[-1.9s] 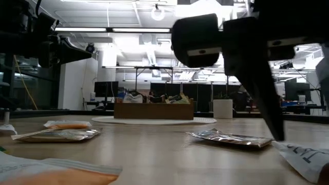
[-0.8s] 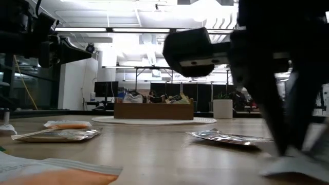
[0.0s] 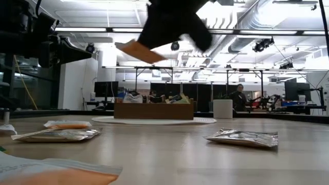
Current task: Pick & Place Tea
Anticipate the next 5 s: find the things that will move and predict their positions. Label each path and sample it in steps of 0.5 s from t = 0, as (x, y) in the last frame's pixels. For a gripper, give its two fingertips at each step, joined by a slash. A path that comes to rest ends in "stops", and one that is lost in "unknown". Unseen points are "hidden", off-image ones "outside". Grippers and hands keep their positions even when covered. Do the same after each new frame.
white and orange tea packet: (141, 52) (131, 66) (131, 80) (132, 94) (133, 96) (132, 98) (132, 99) stops
robot's right gripper: (136, 52)/(136, 52) (131, 64)/(131, 64) (126, 80)/(126, 80) (135, 91)/(135, 91) (134, 93)/(134, 93) (135, 93)/(135, 93) (136, 93)/(137, 91) (132, 93)/(134, 91) (130, 93)/(133, 88) (121, 81)/(124, 80) (125, 67)/(120, 74)

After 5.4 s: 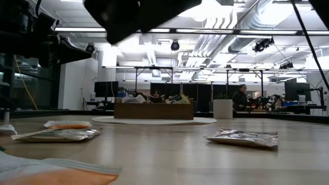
white and orange tea packet: (49, 172) (49, 172) (49, 172) (49, 173) (54, 176) (43, 178) (27, 158) (17, 125) (60, 52) (101, 62) (116, 75)
robot's right gripper: (139, 30)/(113, 41) (68, 59)/(36, 57) (32, 121)/(3, 108) outside outside outside outside (2, 128)/(2, 128) (68, 28)/(68, 28) (106, 55)/(106, 55) (134, 72)/(134, 72)

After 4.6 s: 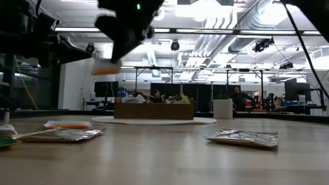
white and orange tea packet: (106, 66) (118, 78) (128, 88) (128, 92) (128, 96) (128, 99) (128, 100) stops
robot's right gripper: (112, 60)/(112, 60) (137, 72)/(137, 72) (132, 82)/(132, 82) (137, 86)/(137, 86) (133, 91)/(133, 91) (132, 93)/(132, 93) (130, 94)/(132, 93) (128, 92)/(133, 89) (136, 76)/(143, 77) (157, 66)/(163, 71) (176, 37)/(180, 49)

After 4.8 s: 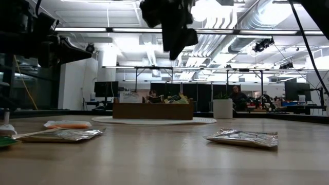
robot's right gripper: (166, 53)/(172, 61) (199, 45)/(203, 57) (240, 80)/(241, 92) (256, 106)/(254, 119) (270, 108)/(262, 123) (254, 114)/(248, 128) (233, 117)/(229, 130) (229, 121)/(226, 132) (235, 118)/(232, 131) (231, 127)/(229, 139) (230, 131)/(228, 141)

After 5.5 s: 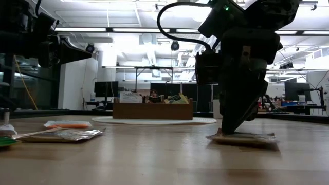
brown foil tea packet: (243, 138) (238, 137) (215, 120) (188, 99) (168, 82) (156, 78) (156, 93) (154, 100) (153, 102) stops
robot's right gripper: (226, 139)/(226, 140) (225, 137)/(225, 137) (202, 107)/(202, 107) (178, 59)/(178, 59) (164, 51)/(164, 51) (149, 66)/(149, 66) (150, 81)/(150, 81) (152, 90)/(152, 90) (151, 91)/(151, 90) (154, 71)/(156, 70) (171, 48)/(172, 50)

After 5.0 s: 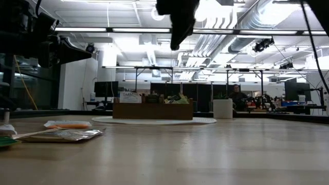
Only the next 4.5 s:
robot's right gripper: (171, 48)/(172, 50) (212, 46)/(212, 46) (250, 54)/(250, 54) (250, 64)/(250, 64) (252, 73)/(252, 73) stops

